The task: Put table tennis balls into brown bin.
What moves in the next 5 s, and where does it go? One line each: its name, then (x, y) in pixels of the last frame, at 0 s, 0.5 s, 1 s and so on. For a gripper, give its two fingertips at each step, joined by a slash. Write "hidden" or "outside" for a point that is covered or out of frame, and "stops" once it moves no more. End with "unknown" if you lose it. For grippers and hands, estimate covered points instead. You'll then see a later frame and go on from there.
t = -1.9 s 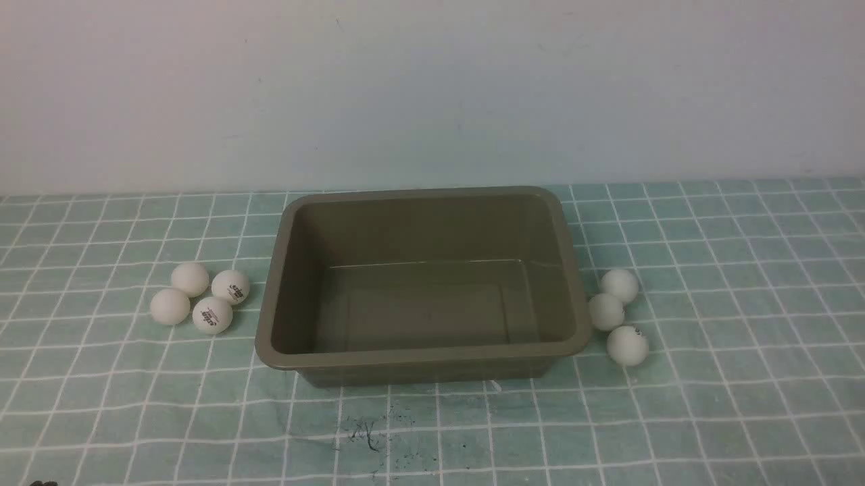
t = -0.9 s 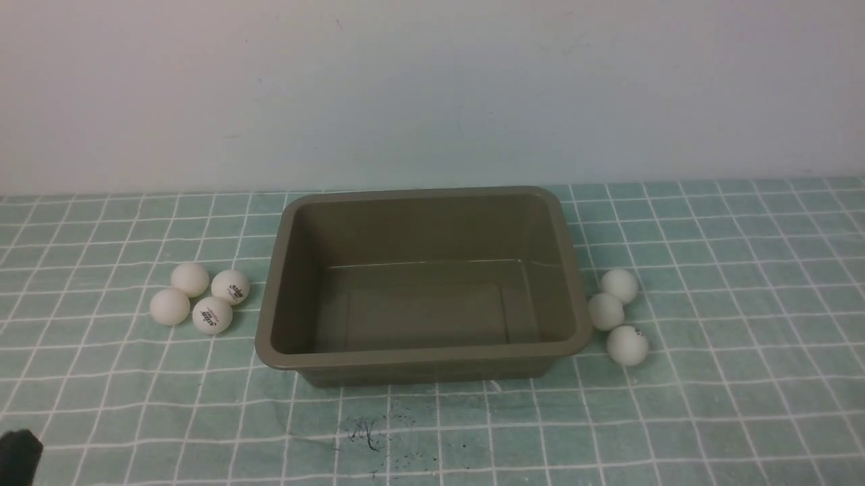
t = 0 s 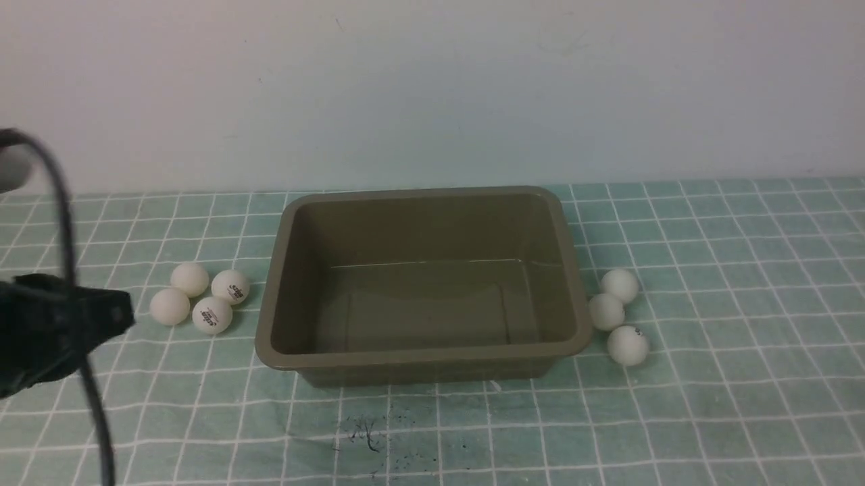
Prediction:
white table tennis ball: (212, 316) (212, 316) (212, 316) (211, 314) (217, 295) (281, 271) (331, 353) (358, 353) (384, 352) (402, 349) (403, 350)
white table tennis ball: (627, 346) (627, 346) (627, 346) (627, 346) (627, 346) (628, 346) (621, 333) (578, 261) (510, 249) (423, 286) (378, 269)
white table tennis ball: (169, 306) (169, 306) (169, 306) (169, 306) (169, 306) (169, 306) (169, 306) (169, 306) (169, 306) (159, 302) (252, 257)
robot's left gripper: (110, 308)/(110, 308) (158, 314)/(158, 314) (185, 291)/(220, 290) (199, 316)/(243, 317) (191, 293)/(225, 293) (285, 247)/(320, 254) (292, 231)/(347, 246) (92, 242)/(92, 242) (140, 301)/(180, 303) (160, 319)/(192, 322) (223, 218)/(259, 218)
robot's right gripper: outside outside (783, 367)/(783, 367) (779, 353)/(780, 353) (820, 377)/(820, 377) (688, 342)/(700, 340) (610, 352)/(656, 343) (636, 282)/(673, 278) (496, 232)/(549, 219) (574, 164)/(619, 146) (696, 232)/(711, 233)

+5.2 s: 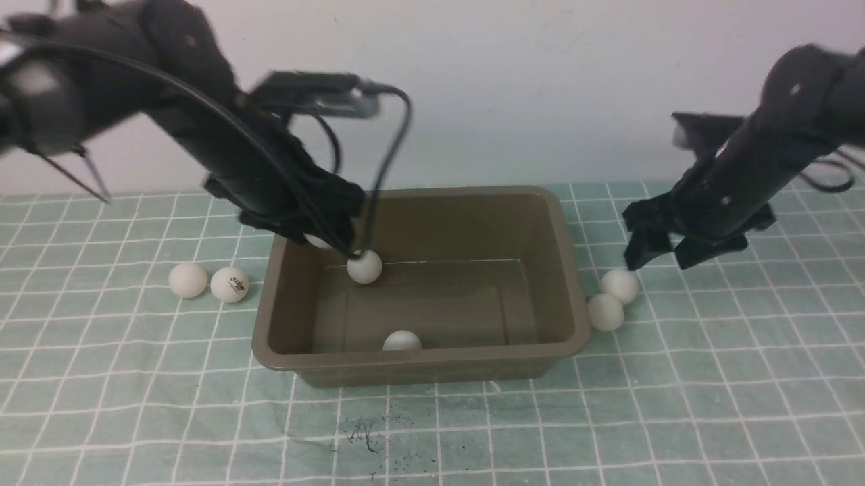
white table tennis ball: (401, 350) (399, 351) (397, 350) (389, 350) (378, 351) (369, 351) (372, 352) (372, 352) (372, 352) (365, 352) (354, 352)
white table tennis ball: (364, 266) (374, 266) (402, 268) (418, 269) (424, 269) (434, 267) (461, 267) (463, 267) (464, 266) (459, 266) (449, 267)
white table tennis ball: (320, 231) (387, 320) (409, 318) (412, 320) (403, 324) (397, 324) (400, 329) (404, 331) (408, 332) (406, 332) (400, 333)
white table tennis ball: (619, 286) (630, 281) (538, 259) (482, 278) (449, 325) (435, 331) (450, 332) (449, 329) (448, 325) (442, 322) (433, 318)
white table tennis ball: (189, 279) (189, 279) (189, 279) (187, 242) (182, 181) (355, 281) (409, 298) (377, 287) (344, 275) (328, 268) (323, 265)
white table tennis ball: (605, 312) (605, 312) (605, 312) (605, 312) (605, 312) (605, 312) (653, 178) (594, 251) (536, 323) (495, 351) (466, 350)
white table tennis ball: (230, 285) (230, 285) (230, 285) (232, 288) (235, 293) (235, 293) (235, 293) (244, 234) (252, 176) (279, 187) (318, 245)
robot's left gripper: (314, 236)/(347, 241) (301, 207)/(320, 211) (141, 230)/(145, 229) (165, 270)/(213, 264) (182, 190)/(214, 187) (327, 227)/(370, 234) (198, 170)/(199, 170) (206, 289)/(260, 290) (208, 180)/(240, 179) (325, 199)/(356, 203) (328, 213)/(370, 222)
robot's right gripper: (634, 262)/(676, 262) (610, 274)/(639, 277) (536, 164)/(568, 163) (533, 174)/(589, 158) (696, 263)/(699, 263) (592, 315)/(641, 313) (630, 192)/(663, 193) (488, 180)/(542, 174) (724, 265)/(727, 266) (580, 314)/(622, 313) (549, 313)/(592, 315)

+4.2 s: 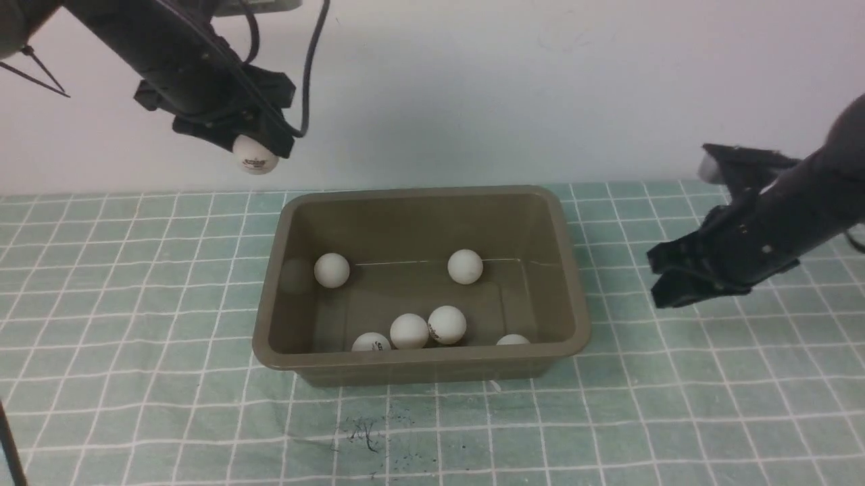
white table tennis ball: (372, 352) (361, 352) (349, 351) stops
white table tennis ball: (465, 266) (455, 266) (446, 267) stops
white table tennis ball: (409, 332) (404, 333) (398, 333) stops
white table tennis ball: (447, 324) (439, 320) (430, 316) (424, 313) (430, 312) (435, 311) stops
white table tennis ball: (512, 352) (483, 351) (454, 349) (431, 348) stops
white table tennis ball: (255, 153) (295, 210) (334, 268) (365, 314) stops
white table tennis ball: hidden hidden hidden (582, 228) (492, 263) (403, 298) stops
brown plastic bin: (423, 285) (413, 284) (404, 284) (396, 283) stops
robot's left gripper: (251, 148)/(283, 149) (328, 231)/(374, 243) (321, 167)/(325, 168) (226, 267)/(226, 267) (213, 197)/(213, 197) (138, 57)/(138, 57) outside outside outside outside outside
robot's right gripper: (667, 300)/(675, 300) (558, 311)/(610, 315) (568, 317)/(598, 319) (550, 219)/(583, 219) (580, 130)/(615, 129) outside outside outside stops

